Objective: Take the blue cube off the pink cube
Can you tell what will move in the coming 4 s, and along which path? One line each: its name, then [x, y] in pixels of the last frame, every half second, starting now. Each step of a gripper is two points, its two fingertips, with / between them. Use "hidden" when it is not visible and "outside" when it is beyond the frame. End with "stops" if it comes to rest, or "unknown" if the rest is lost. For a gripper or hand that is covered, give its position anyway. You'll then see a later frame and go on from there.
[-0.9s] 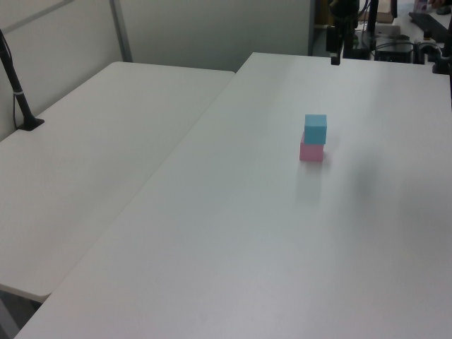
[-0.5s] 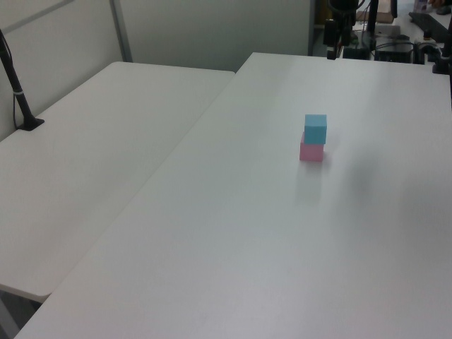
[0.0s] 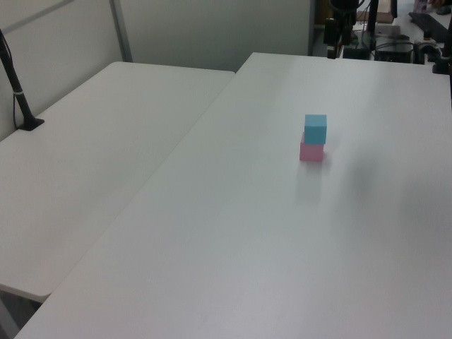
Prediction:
blue cube: [315, 129] [315, 129] [315, 129] [315, 128] [313, 118] [310, 88] [300, 93] [292, 101] [288, 106]
gripper: [345, 45]/[333, 58] [342, 49]/[330, 62] [328, 90]/[325, 106] [316, 118]/[314, 135] [313, 112]/[311, 123] [313, 83]/[307, 92] [301, 88]/[295, 98] [288, 99]/[282, 110] [288, 90]/[276, 104]

